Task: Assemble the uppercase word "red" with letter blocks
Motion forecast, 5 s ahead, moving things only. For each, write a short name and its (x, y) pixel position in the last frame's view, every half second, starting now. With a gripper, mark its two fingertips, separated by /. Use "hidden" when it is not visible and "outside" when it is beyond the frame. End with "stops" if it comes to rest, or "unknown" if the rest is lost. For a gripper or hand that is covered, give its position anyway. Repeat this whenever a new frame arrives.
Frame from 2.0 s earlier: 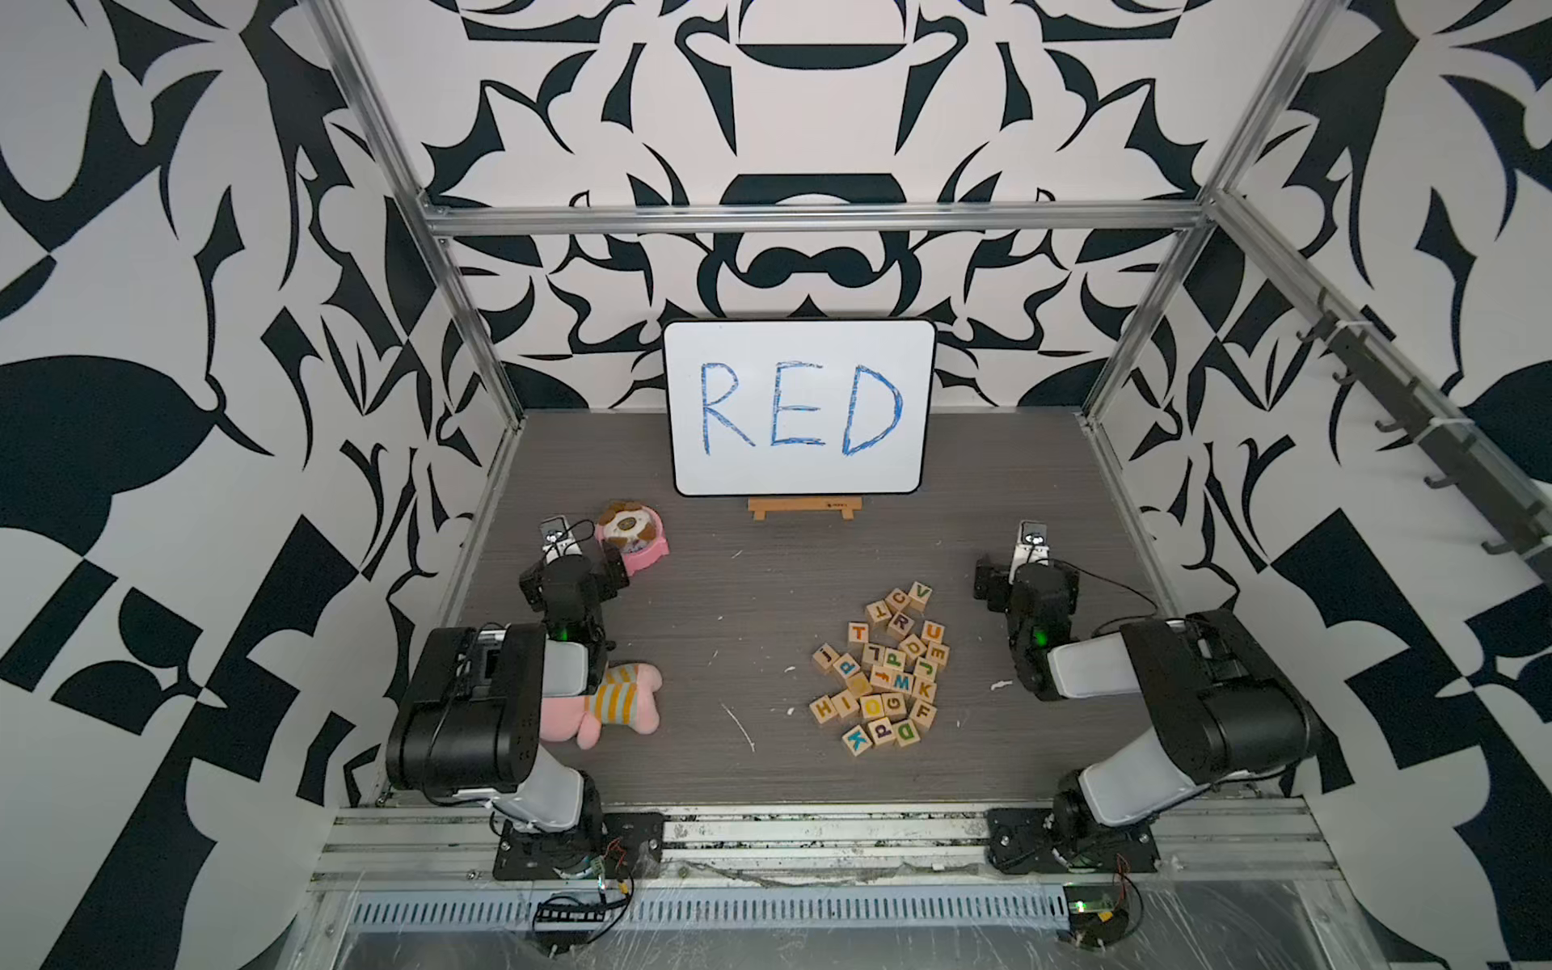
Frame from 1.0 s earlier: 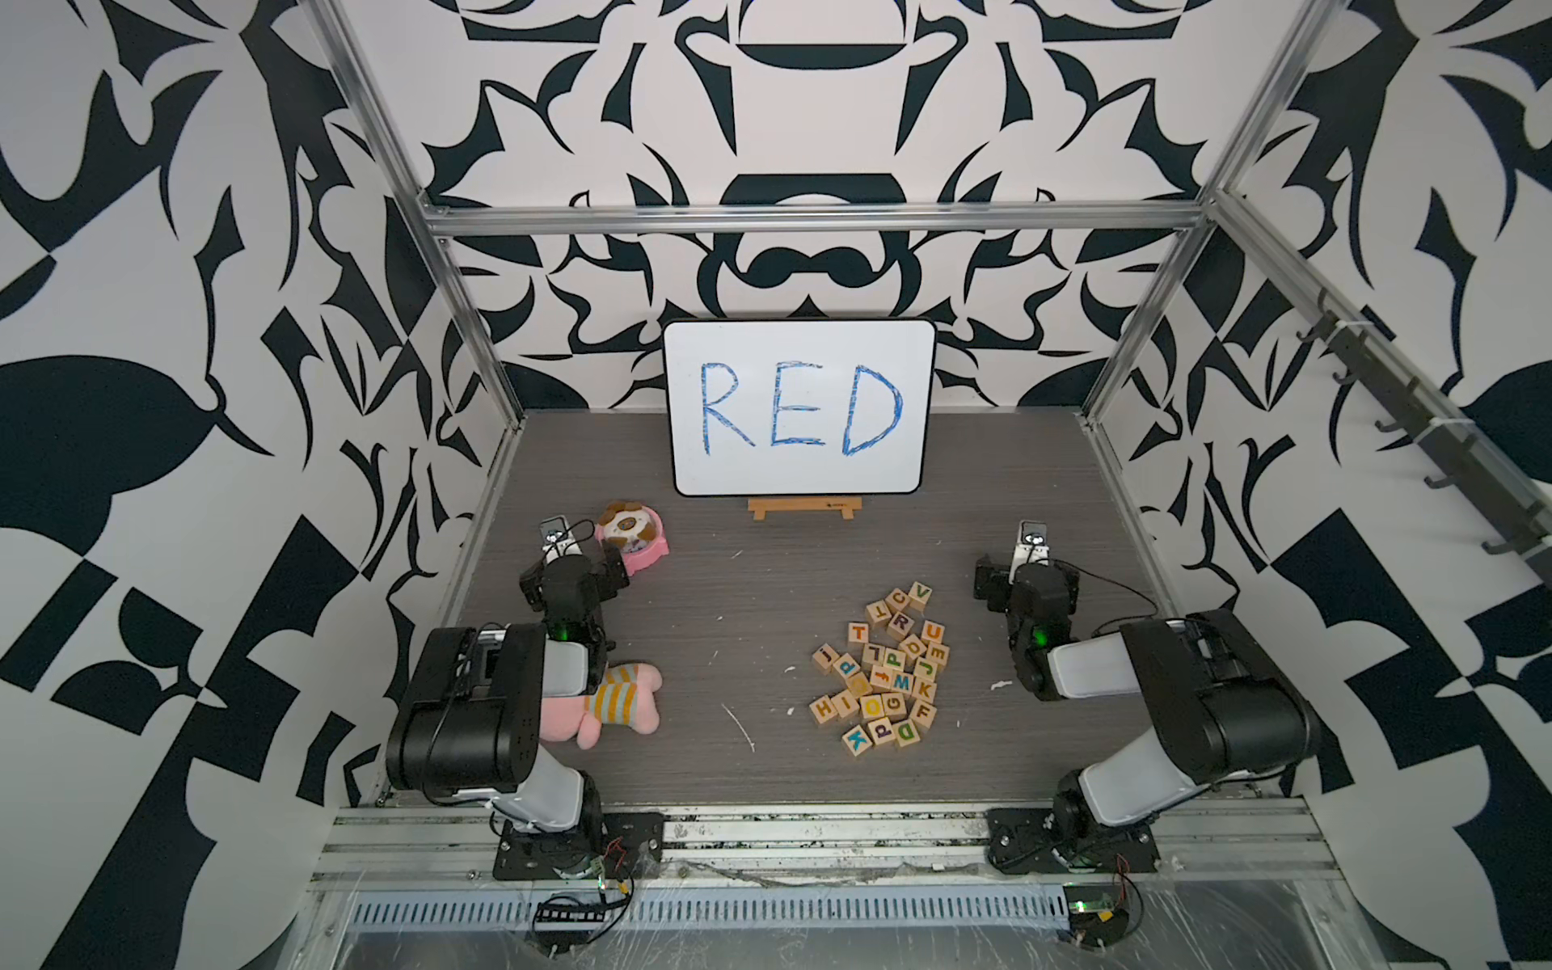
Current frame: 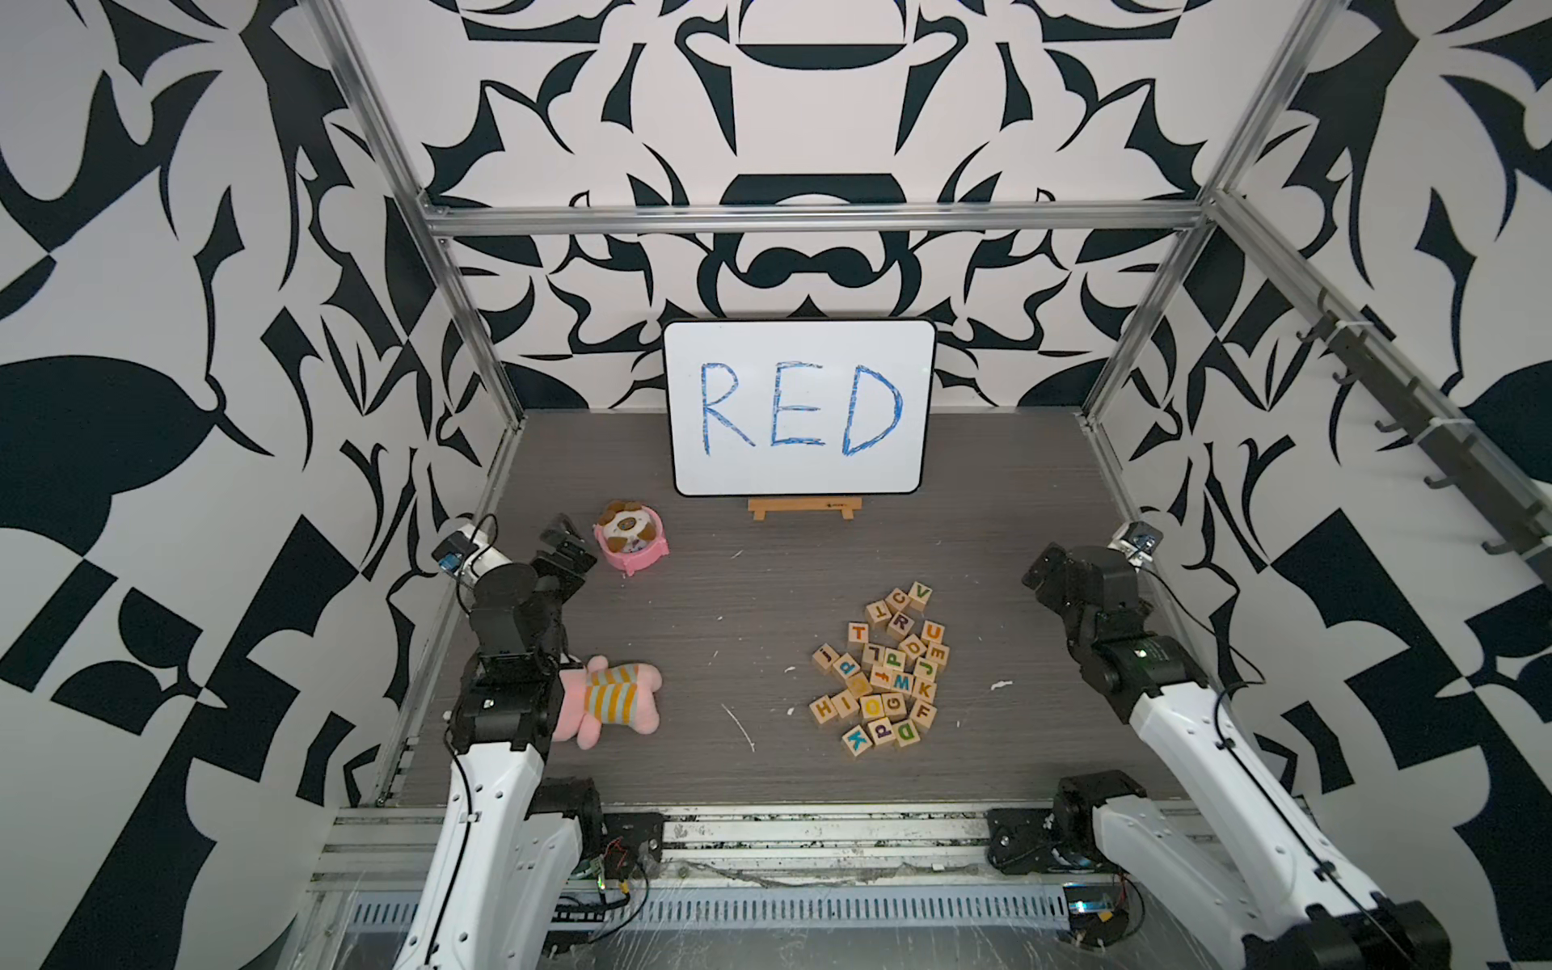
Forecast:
left gripper: (560, 519)/(592, 560) (623, 517)/(657, 553) (752, 546)/(769, 589) stops
right gripper: (1026, 582)/(1055, 548) (1011, 577)/(1028, 541) (929, 597)/(941, 558) (926, 621)/(936, 577) (943, 621)/(951, 575) (938, 627)/(945, 581) (924, 638)/(931, 589) (897, 672)/(900, 621) (912, 689)/(917, 638) (927, 687)/(932, 638) (931, 682)/(936, 636)

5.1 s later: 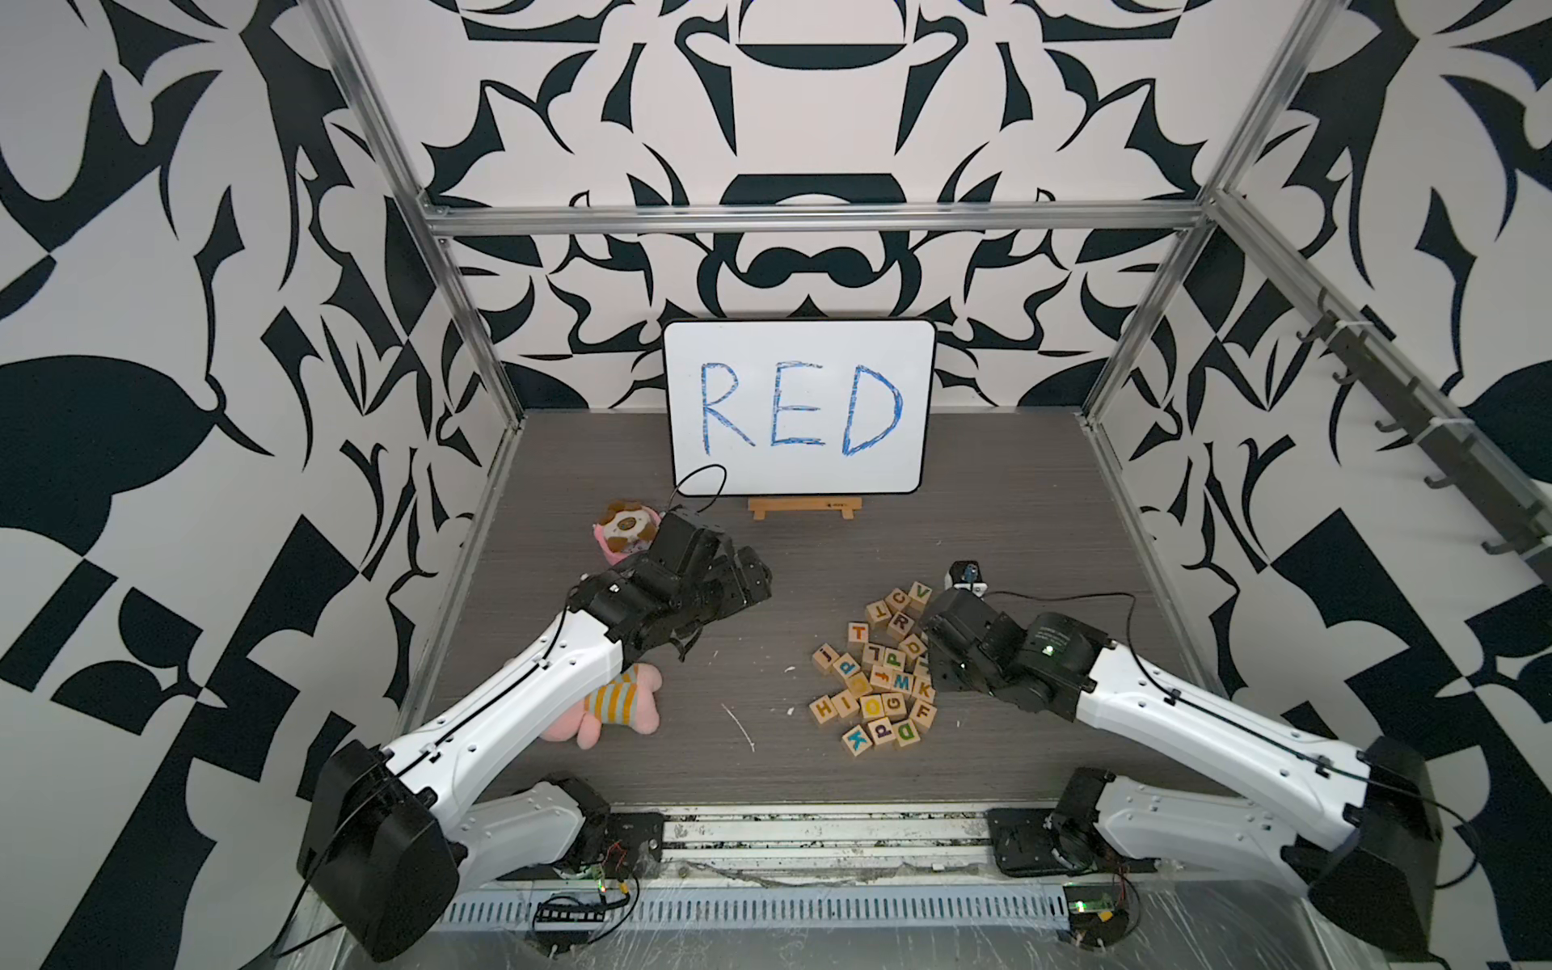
left gripper: (749, 548)/(769, 594) (742, 549)/(762, 593) (741, 553)/(763, 597) (739, 553)/(761, 597) (738, 553)/(760, 597) (737, 553)/(759, 597) (737, 553)/(759, 597) (737, 553)/(759, 597) (711, 554)/(734, 595) (667, 555)/(690, 592) (656, 562)/(681, 596)
right gripper: (931, 681)/(936, 635) (918, 646)/(931, 612) (894, 636)/(920, 619) (882, 631)/(917, 624) (879, 632)/(917, 627) (879, 632)/(916, 627) (880, 629)/(913, 626) (882, 626)/(910, 624) (846, 611)/(873, 609) (777, 582)/(804, 582) (748, 575)/(774, 575)

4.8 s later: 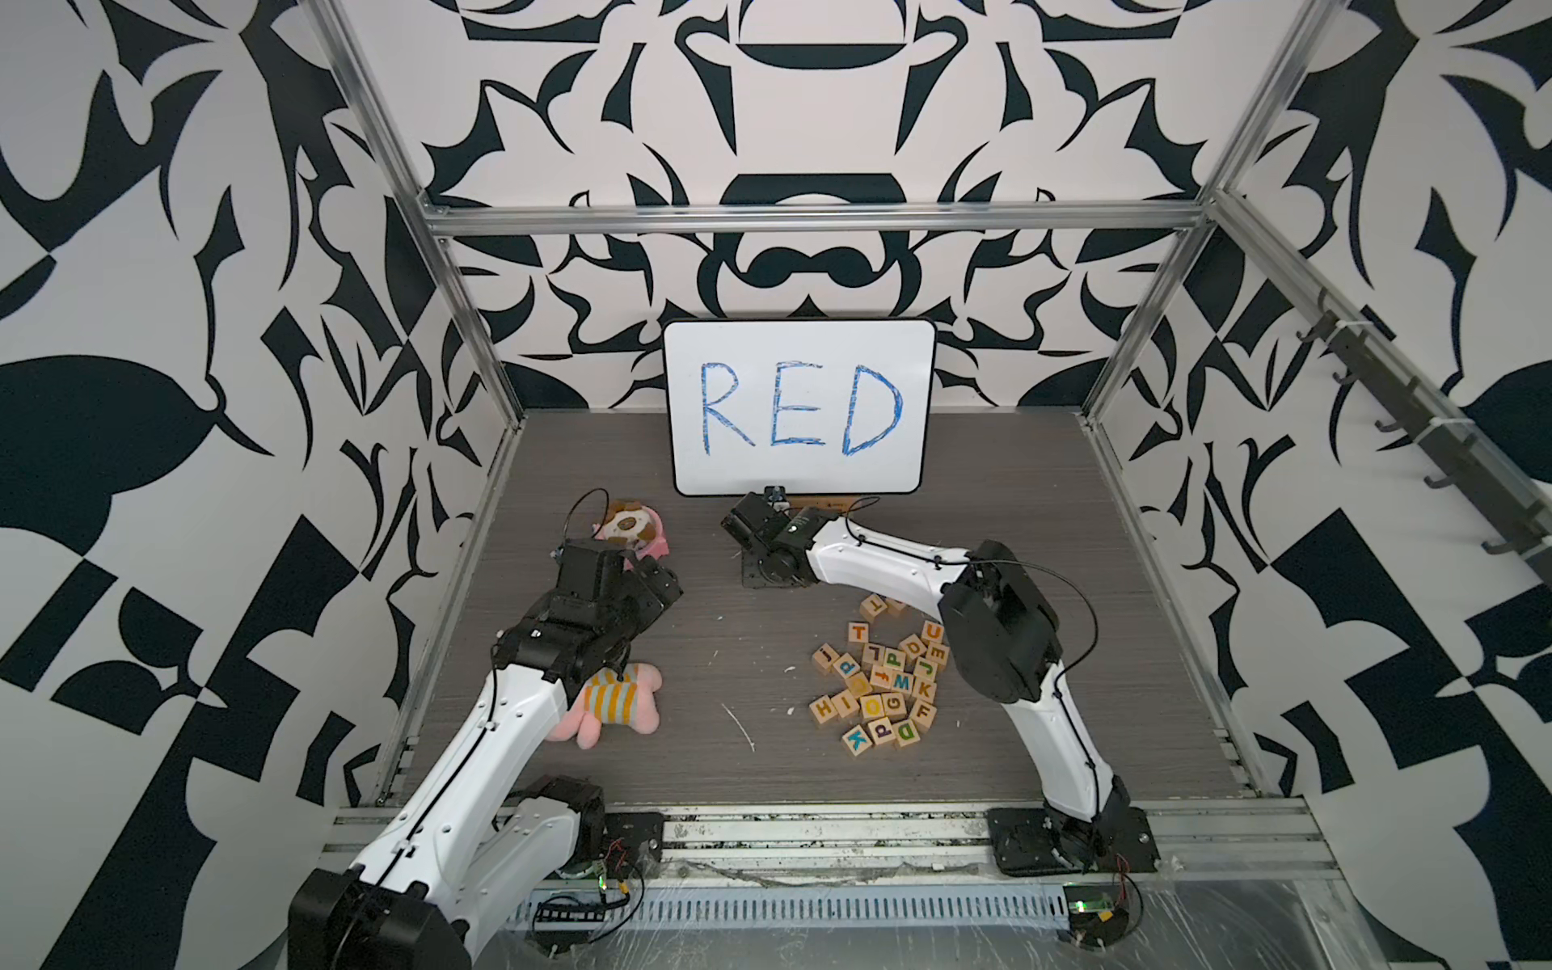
left gripper: (657, 560)/(681, 594) (652, 565)/(679, 599) (650, 569)/(677, 603) (698, 566)/(722, 602) (759, 561)/(778, 599) (820, 555)/(834, 597) stops
right gripper: (749, 577)/(776, 577) (744, 570)/(771, 570) (744, 570)/(771, 570) (808, 589)/(834, 585) (888, 612)/(913, 604) (968, 635)/(992, 623) (954, 653)/(974, 632) (941, 663)/(960, 640) (931, 663)/(952, 646) stops

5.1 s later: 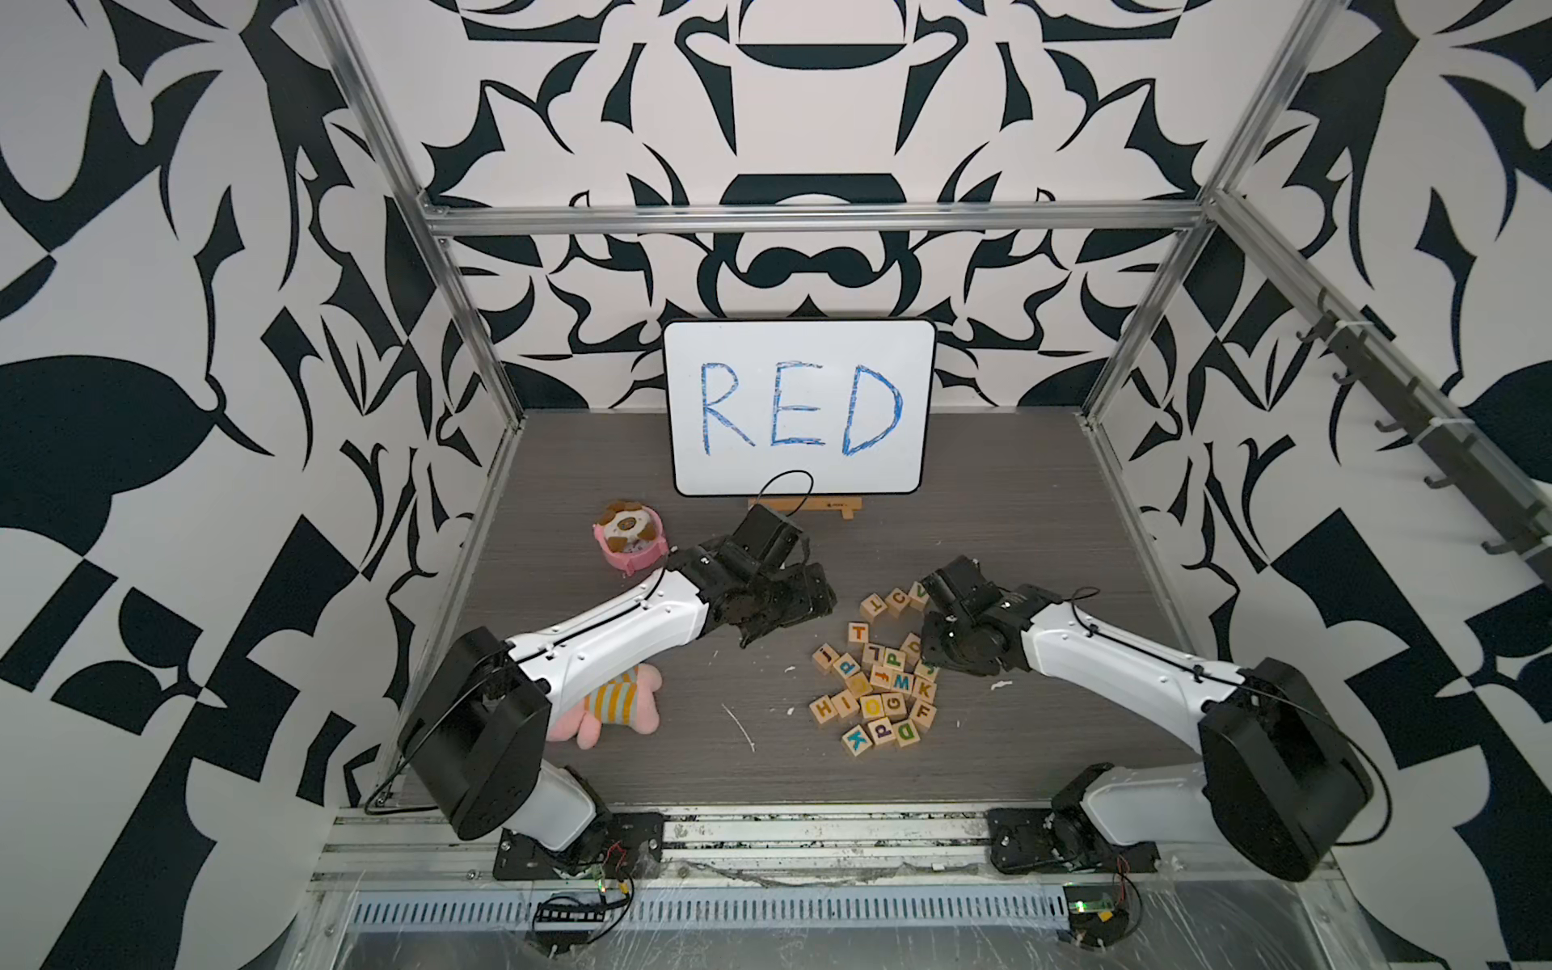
right gripper: (926, 660)/(951, 647) (931, 662)/(955, 647) (951, 660)/(972, 645) (951, 672)/(970, 647) (936, 674)/(958, 650) (948, 651)/(973, 637) (962, 638)/(986, 620) (942, 658)/(967, 636) (932, 651)/(961, 638) (931, 644)/(958, 638) (941, 640)/(968, 635)

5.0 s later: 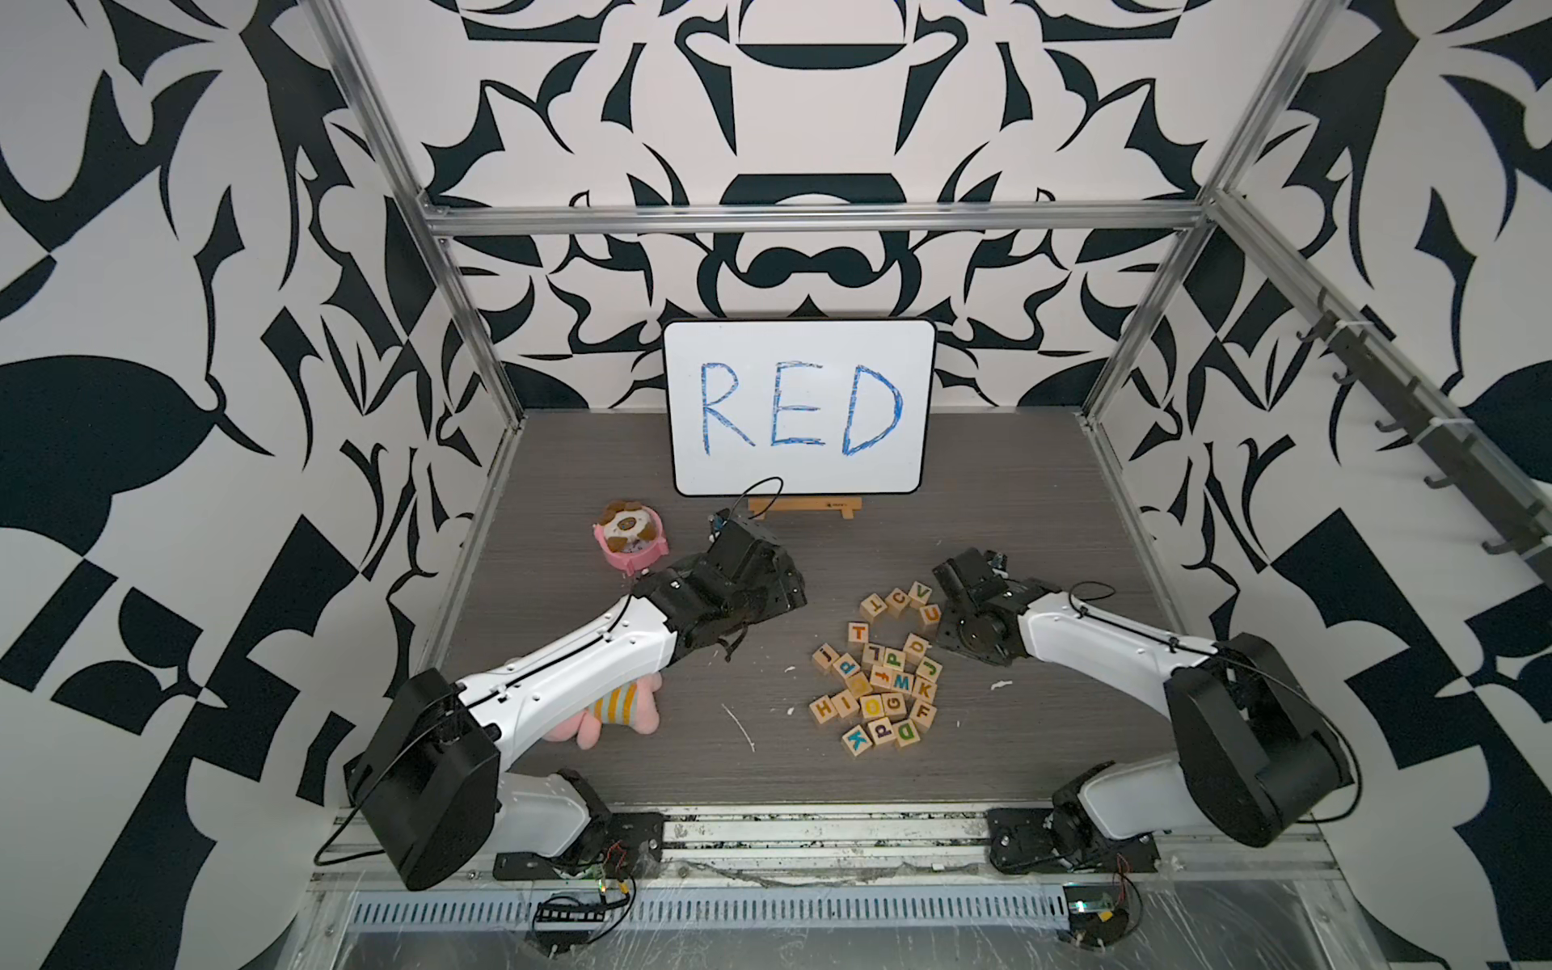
left gripper: (788, 558)/(805, 604) (788, 558)/(805, 604) (775, 549)/(792, 595) (688, 562)/(711, 599) (672, 565)/(697, 597) (667, 570)/(689, 599) (665, 572)/(686, 603) (665, 572)/(687, 604) (667, 572)/(689, 604) (668, 573)/(692, 604) (678, 572)/(702, 604)
right gripper: (941, 640)/(968, 635) (943, 642)/(970, 638) (952, 634)/(977, 626) (824, 588)/(851, 585) (783, 580)/(810, 580) (772, 573)/(799, 573) (771, 570)/(798, 570) (771, 570)/(798, 570) (771, 570)/(798, 570) (767, 568)/(800, 568) (778, 566)/(813, 560)

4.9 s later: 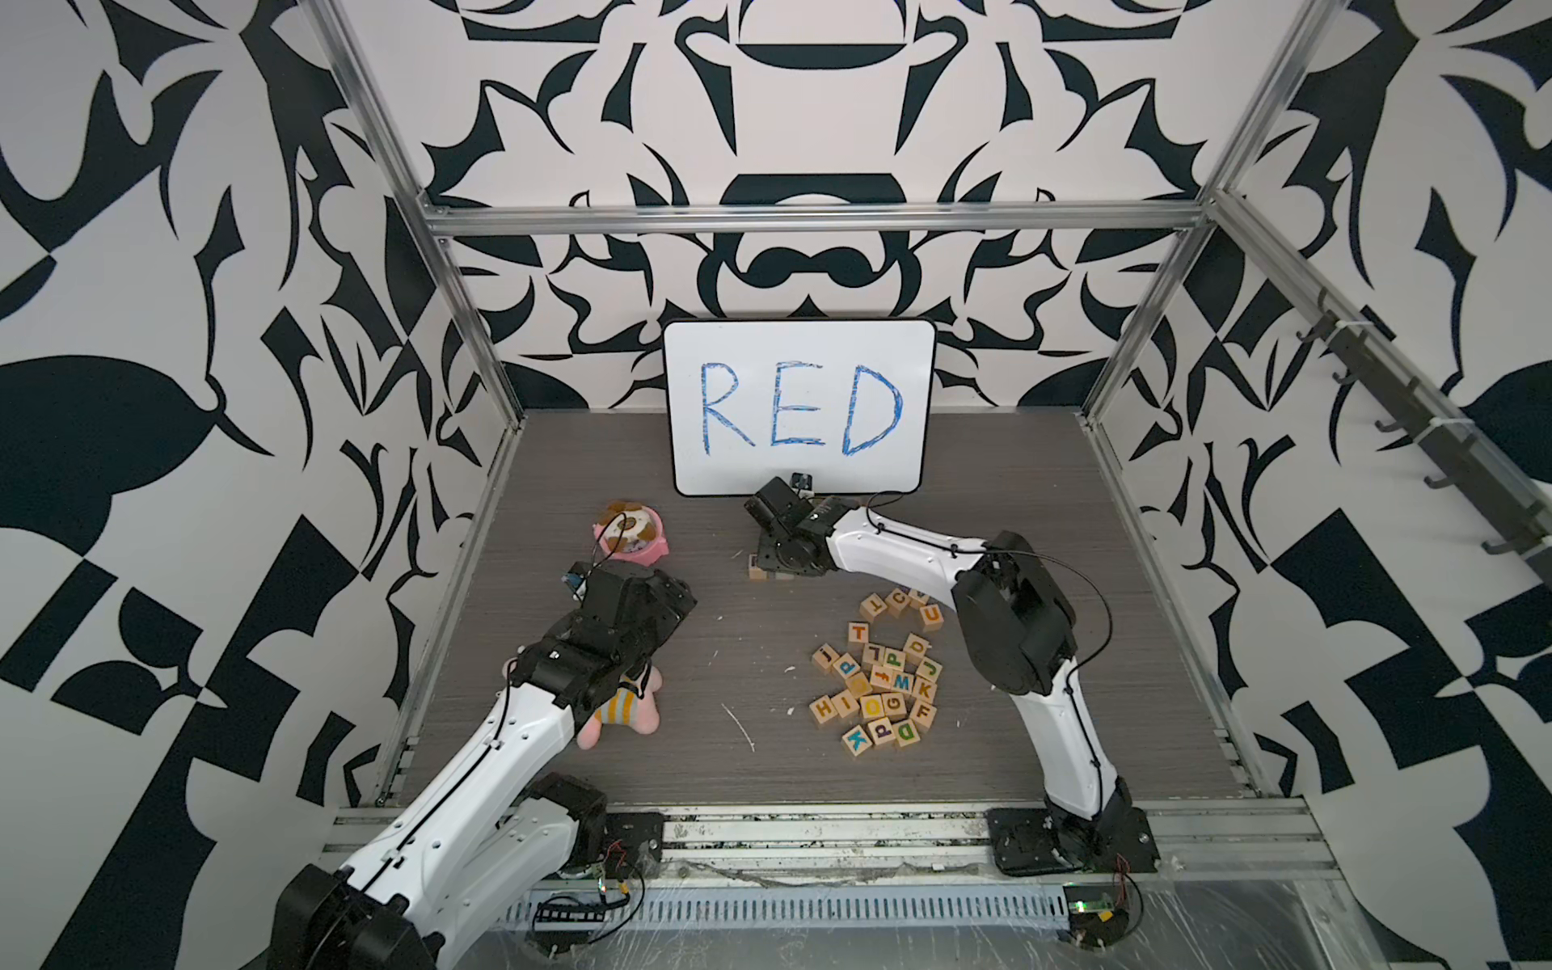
left gripper: (672, 575)/(696, 606) (705, 563)/(727, 596) (786, 559)/(804, 599) (826, 570)/(839, 615) (812, 584)/(823, 632) (800, 589)/(810, 637) (800, 583)/(812, 632) (796, 578)/(810, 626) stops
right gripper: (761, 563)/(800, 563) (845, 578)/(864, 549) (927, 627)/(935, 577) (959, 665)/(965, 609) (951, 673)/(958, 620) (943, 678)/(950, 628) (925, 709)/(928, 660) (906, 753)/(904, 712) (905, 761)/(904, 722) (907, 759)/(905, 725) (929, 759)/(924, 730)

